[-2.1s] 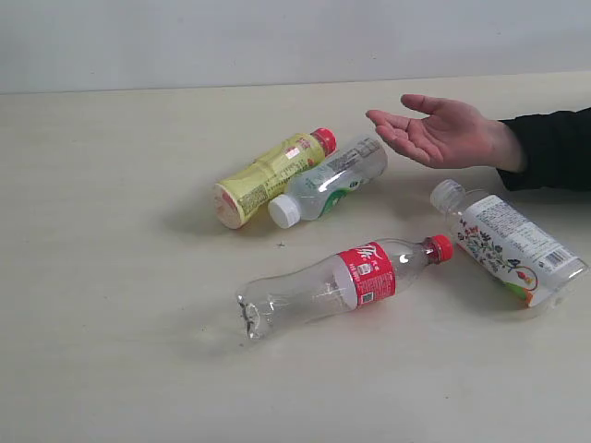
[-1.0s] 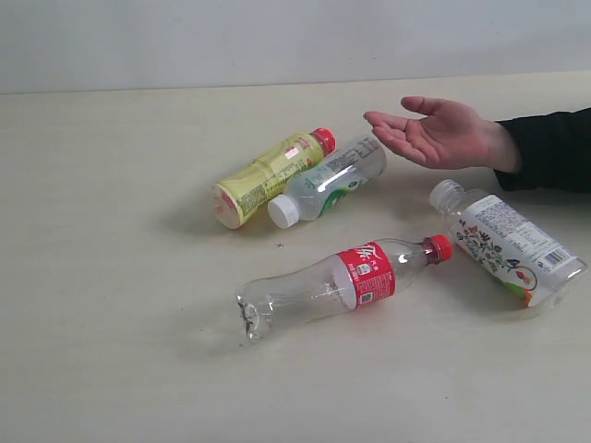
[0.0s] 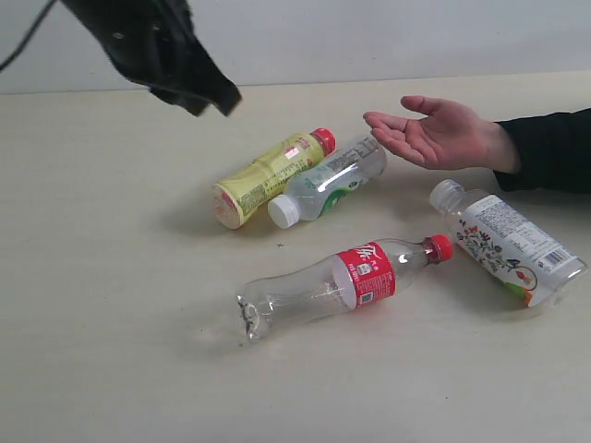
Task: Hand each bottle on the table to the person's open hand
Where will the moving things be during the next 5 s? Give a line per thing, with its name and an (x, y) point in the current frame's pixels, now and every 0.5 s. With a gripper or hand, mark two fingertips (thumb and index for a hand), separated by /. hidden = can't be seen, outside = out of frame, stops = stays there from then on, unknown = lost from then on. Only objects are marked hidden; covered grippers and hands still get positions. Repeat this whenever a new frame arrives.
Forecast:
clear cola bottle with red label: (338, 284) (338, 284) (338, 284) (337, 282) (332, 277) (370, 209) (435, 111) (437, 117) (428, 113) (424, 112) (417, 115)
robot's left gripper: (191, 97)/(204, 105) (304, 176)/(352, 253) (306, 251)/(348, 326) (310, 278)/(353, 350) (315, 300)/(338, 333) (330, 260)/(361, 291) (463, 99)/(520, 94) (468, 143)/(506, 119) (439, 147)/(472, 124) (440, 147)/(472, 124) (428, 152)/(467, 122)

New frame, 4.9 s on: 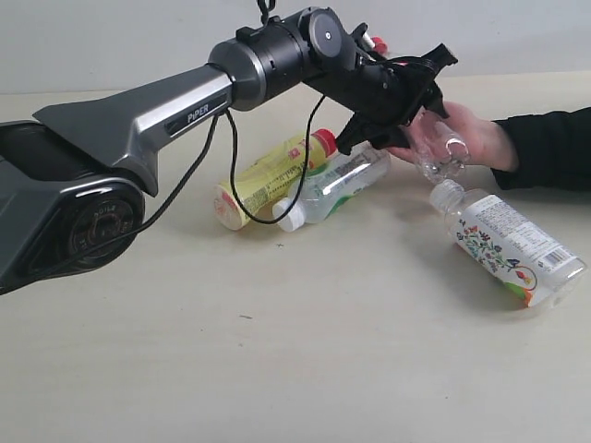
clear cola bottle with red label: (416, 115) (421, 115) (425, 114) (428, 111) (451, 89) hidden hidden hidden hidden hidden hidden
person's hand: (405, 102)/(369, 121) (406, 102)/(369, 124) (406, 101)/(369, 123) (407, 98)/(367, 117) (432, 70)/(389, 76) outside outside outside outside (456, 90)/(428, 102) (424, 108)/(393, 118)
robot's left gripper: (430, 151)/(466, 124) (425, 157)/(477, 114) (426, 151)/(484, 111) (417, 127)/(489, 98) (402, 61)/(480, 46) (442, 10)/outside outside outside outside outside (441, 29)/(442, 29)

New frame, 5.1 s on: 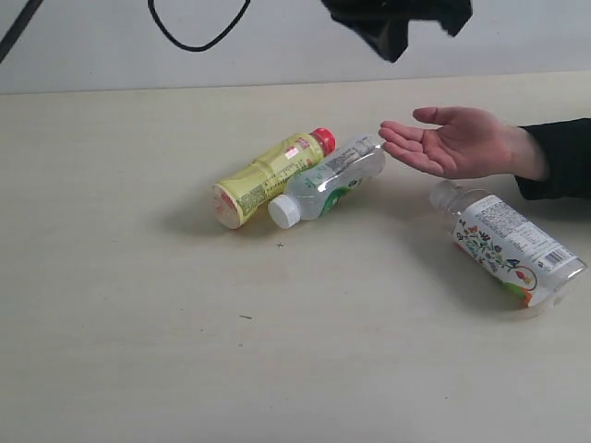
white-capped bottle with green label: (331, 181) (331, 181) (331, 181) (331, 181) (335, 187) (355, 183) (378, 177) (417, 144) (467, 91) (455, 115) (439, 124)
robot's left gripper: (417, 54)/(418, 54) (340, 135)/(347, 141) (328, 143)/(379, 189) (331, 160)/(380, 203) (336, 183)/(370, 214) (320, 195)/(353, 226) (337, 191)/(374, 226) (426, 151)/(493, 167) (469, 116)/(521, 83) (451, 146)/(497, 113) (439, 150)/(486, 119)

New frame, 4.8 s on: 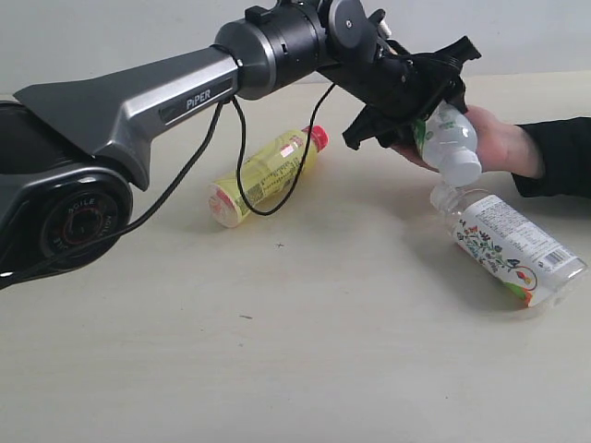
white-capped bottle with green label: (440, 124) (439, 125) (439, 126) (439, 126) (448, 118) (510, 70) (584, 14) hidden hidden hidden hidden
person's hand: (422, 107)/(384, 125) (423, 107)/(385, 123) (423, 106)/(386, 121) (425, 106)/(389, 116) (433, 101)/(401, 105) (499, 63)/(469, 66) (582, 14)/(554, 20) outside outside (484, 41)/(468, 54) (422, 95)/(394, 108)
robot's left gripper: (440, 149)/(486, 118) (439, 150)/(486, 120) (431, 155)/(495, 115) (431, 138)/(500, 98) (427, 117)/(516, 86) (466, 87)/(574, 87) (318, 158)/(373, 213) (285, 188)/(319, 252) (287, 179)/(324, 242) (297, 166)/(334, 230) (296, 142)/(345, 196)

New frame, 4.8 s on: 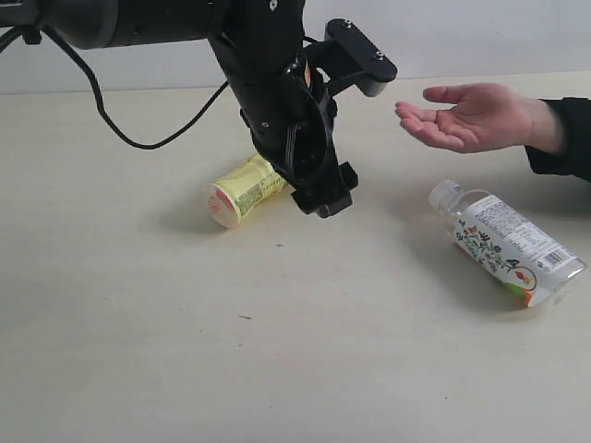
person's hand: (424, 93)/(397, 104) (418, 98)/(390, 113) (412, 103)/(383, 121) (410, 105)/(381, 123) (409, 106)/(380, 124) (413, 102)/(384, 118) (410, 105)/(382, 123) stops
robot's left gripper: (302, 161)/(340, 224) (233, 93)/(289, 128) (268, 123)/(312, 158) (257, 135)/(300, 172) (271, 145)/(314, 180) (264, 141)/(304, 167) (269, 142)/(302, 164) (259, 144)/(307, 177) (261, 164)/(307, 197) (267, 169)/(300, 192) (267, 162)/(301, 184)

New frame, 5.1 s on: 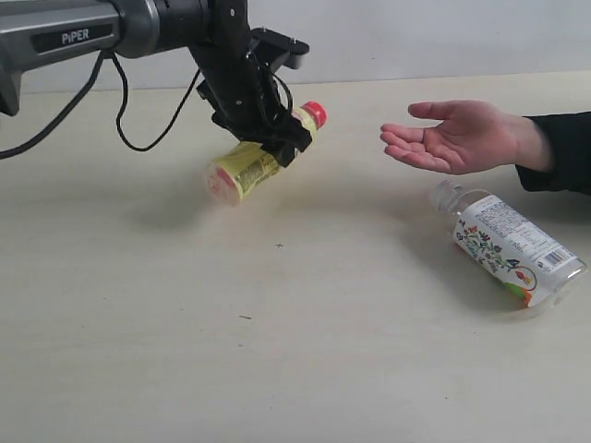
yellow bottle with red cap: (265, 153) (281, 135) (341, 130) (434, 108) (462, 119) (452, 139) (453, 135) (462, 123) (472, 111) hidden hidden
person's hand: (408, 109)/(381, 127) (408, 111)/(380, 129) (408, 112)/(380, 130) (408, 112)/(380, 131) (413, 110)/(384, 131) (421, 106)/(390, 131) (433, 99)/(398, 124) (448, 88)/(412, 105) (463, 78)/(427, 87) outside outside
robot's left gripper: (267, 151)/(302, 172) (271, 124)/(311, 144) (323, 127)/(375, 145) (451, 107)/(522, 81) (457, 135)/(511, 99) (448, 156)/(496, 121) (438, 164)/(506, 113) (444, 133)/(527, 83) (445, 102)/(547, 71) (439, 116)/(523, 133) (475, 151)/(478, 152)

